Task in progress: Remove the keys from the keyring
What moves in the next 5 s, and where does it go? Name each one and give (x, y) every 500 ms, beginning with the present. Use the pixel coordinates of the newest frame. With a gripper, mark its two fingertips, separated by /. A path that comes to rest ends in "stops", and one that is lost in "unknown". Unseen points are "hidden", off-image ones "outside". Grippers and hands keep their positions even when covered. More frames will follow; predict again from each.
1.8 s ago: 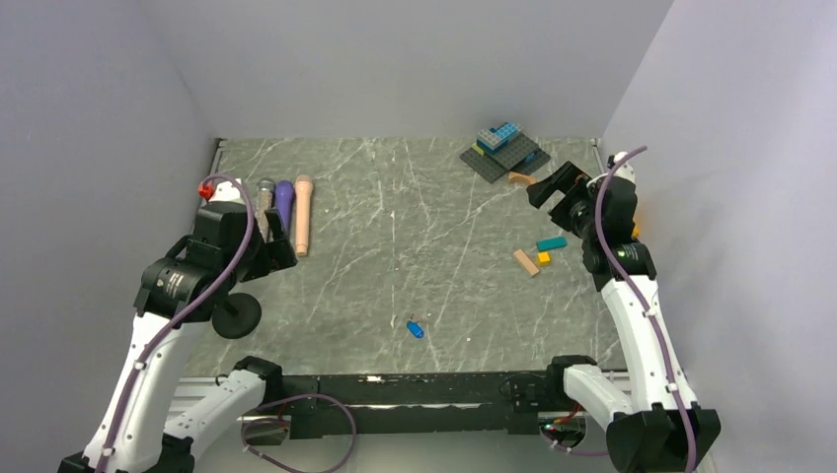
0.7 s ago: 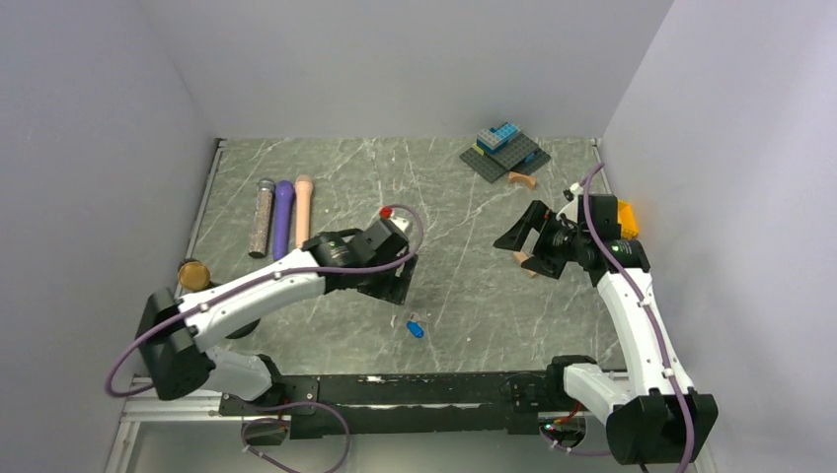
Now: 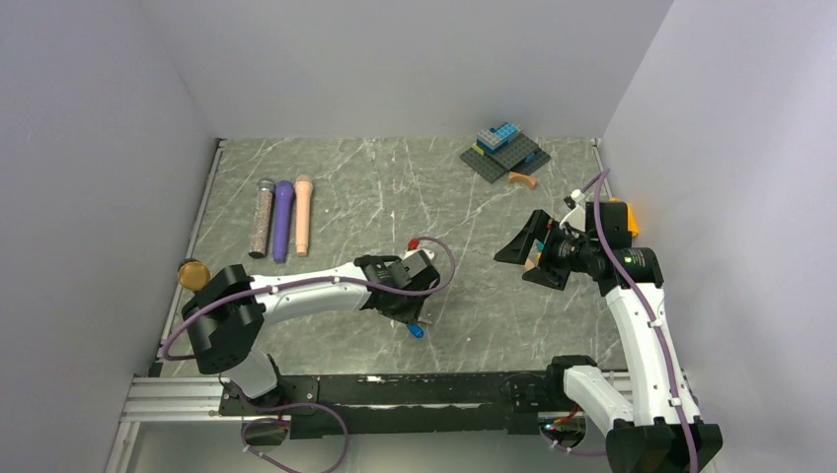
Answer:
blue key tag: (415, 329) (415, 329) (415, 329) (415, 329) hidden hidden (409, 233) (411, 228) stops
silver key with ring: (422, 321) (424, 323) (424, 323) (424, 323) (422, 314) (426, 280) (427, 237) (423, 217) (423, 214) stops
robot's left gripper: (399, 315)/(412, 321) (404, 319)/(413, 323) (405, 320)/(412, 323) (409, 321)/(410, 322) (410, 318)/(410, 318) (421, 278)/(421, 278) (416, 231)/(416, 231) (410, 217)/(410, 217) stops
robot's right gripper: (497, 256)/(523, 275) (498, 255)/(524, 274) (498, 258)/(524, 276) (498, 258)/(525, 276) (497, 258)/(524, 276) (494, 228)/(512, 247) (489, 200)/(492, 224) (441, 194)/(442, 223) (428, 195)/(429, 215) (421, 196)/(422, 213) (417, 194)/(418, 211)

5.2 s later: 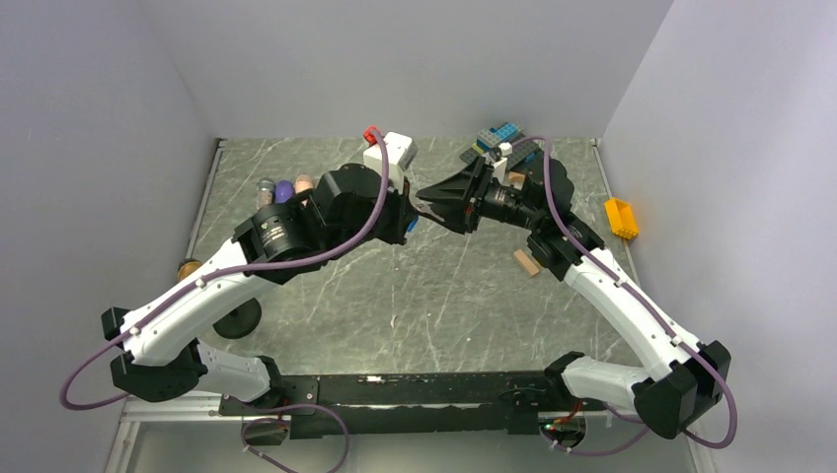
blue key tag: (412, 223) (414, 222) (420, 219) (418, 221) (417, 219) (416, 218) (416, 216) (414, 215) hidden (409, 212) (415, 206)
silver key with ring: (425, 209) (426, 208) (425, 207) (425, 208) (425, 209) (422, 208) (422, 202) (422, 198) (428, 205) (423, 196) (428, 187)
robot's left gripper: (416, 213)/(416, 213) (417, 210)/(417, 210) (417, 211)/(417, 211) (417, 211)/(417, 211) (415, 210)/(415, 210) (415, 210)/(415, 210) (414, 209)/(414, 209) (412, 206)/(412, 206) (390, 201)/(429, 228) (372, 195)/(398, 235) (381, 186)/(398, 229)
robot's right gripper: (417, 194)/(417, 209) (417, 199)/(417, 206) (419, 200)/(420, 205) (419, 200)/(421, 206) (420, 202)/(422, 210) (421, 205)/(422, 210) (421, 209)/(421, 209) (420, 206)/(420, 206) (428, 215)/(428, 215) (424, 208)/(424, 208) (432, 206)/(432, 206)

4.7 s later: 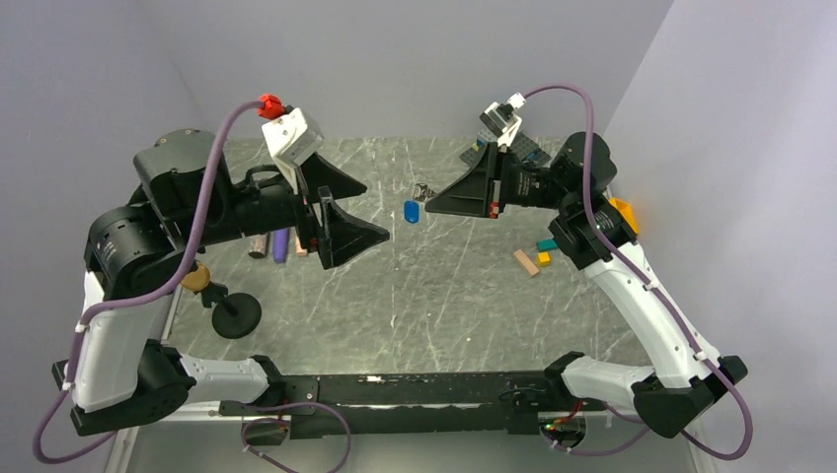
blue key tag: (411, 212) (417, 203) (423, 196) (426, 196) (423, 192) (420, 189) (420, 182) (422, 175) (419, 203) (429, 218) (432, 214)
silver key with ring: (422, 192) (431, 184) (440, 176) (442, 175) (438, 173) (437, 169) (435, 166) (436, 165) (437, 180) (443, 199) (445, 200)
robot's left gripper: (367, 189)/(389, 231) (392, 185)/(411, 226) (413, 177)/(436, 222) (415, 161)/(435, 193) (428, 165)/(446, 196) (421, 165)/(432, 183) (419, 164)/(425, 173) (422, 169)/(422, 169) (419, 184)/(421, 187) (421, 205)/(421, 205) (399, 186)/(422, 222)
robot's right gripper: (425, 205)/(425, 205) (434, 202)/(434, 202) (440, 190)/(440, 190) (442, 189)/(442, 189) (439, 188)/(439, 188) (437, 184)/(437, 184) (436, 181)/(436, 181) (437, 182)/(437, 182) (439, 197)/(439, 197) (447, 212)/(447, 212) (447, 214)/(447, 214)

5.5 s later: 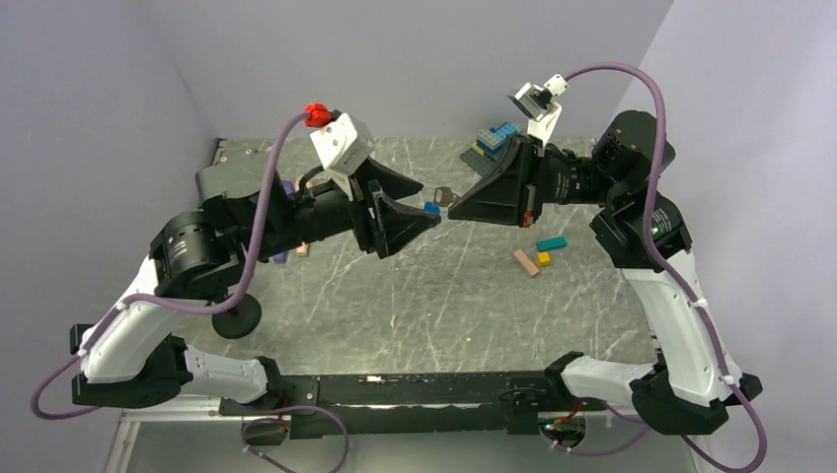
blue key tag: (432, 212) (436, 219) (438, 227) (436, 229) (436, 227) (438, 225) (436, 226) (434, 227) hidden (438, 188) (438, 187)
silver key with ring: (446, 197) (448, 202) (449, 207) (447, 208) (445, 206) (445, 206) (446, 206) (450, 204) (448, 186) (446, 172) (446, 170)
robot's left gripper: (422, 186)/(440, 215) (437, 189)/(448, 214) (419, 192)/(427, 228) (437, 184)/(444, 213) (442, 191)/(448, 220) (448, 204)/(450, 213) (446, 202)/(447, 210) (454, 201)/(453, 224) (400, 167)/(425, 194) (381, 179)/(405, 203) (408, 167)/(426, 193)
robot's right gripper: (449, 210)/(449, 210) (452, 213)/(452, 213) (454, 222)/(454, 222) (455, 222)/(455, 222) (453, 218)/(453, 218) (453, 218)/(453, 218) (451, 216)/(451, 216) (453, 218)/(453, 218) (446, 195)/(446, 195) (446, 185)/(446, 185) (446, 183)/(446, 183)

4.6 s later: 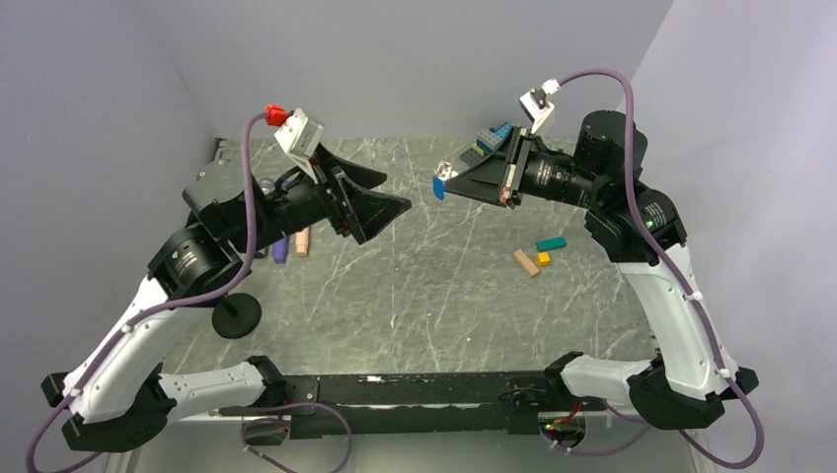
blue key tag: (438, 188) (438, 187) (439, 193) (445, 199) hidden (458, 195) (459, 217) (449, 245) (443, 230) (438, 213) (433, 195)
silver key with ring: (446, 171) (446, 170) (447, 171) (449, 175) (453, 178) (455, 183) (460, 205) (457, 224) (454, 212) (451, 198) (449, 185)
robot's left gripper: (386, 176)/(409, 200) (411, 167)/(429, 192) (431, 172)/(443, 191) (440, 177)/(445, 188) (447, 180)/(448, 184) (449, 188)/(449, 189) (452, 211)/(452, 212) (446, 230)/(446, 230) (452, 222)/(425, 237) (433, 185)/(429, 207) (412, 190)/(420, 212)
robot's right gripper: (446, 184)/(446, 184) (446, 183)/(446, 183) (446, 183)/(446, 183) (448, 190)/(448, 190) (452, 193)/(452, 193) (454, 199)/(454, 199) (458, 221)/(458, 221) (458, 237)/(458, 237) (453, 235)/(453, 235) (449, 223)/(449, 223) (449, 201)/(449, 201)

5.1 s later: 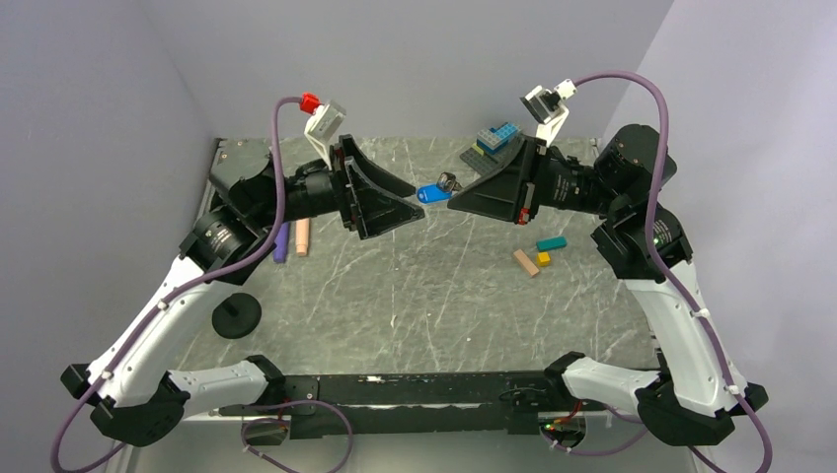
blue key tag: (433, 193) (435, 193) (436, 194) (433, 201) (433, 205) (435, 200) (434, 207) (439, 209) (437, 205) (437, 206) (444, 237)
robot's left gripper: (414, 189)/(423, 210) (427, 183)/(430, 195) (429, 193)/(429, 193) (413, 198)/(413, 198) (402, 195)/(402, 197) (388, 183)/(391, 213) (377, 159)/(385, 206) (428, 160)/(436, 192) (435, 170)/(441, 196) (448, 183)/(450, 193) (451, 190)/(451, 196)
robot's right gripper: (449, 199)/(449, 199) (450, 200)/(450, 200) (451, 201)/(451, 201) (450, 201)/(450, 201) (451, 202)/(451, 202) (453, 206)/(453, 206) (454, 217)/(454, 217) (453, 210)/(453, 210) (454, 205)/(454, 205) stops

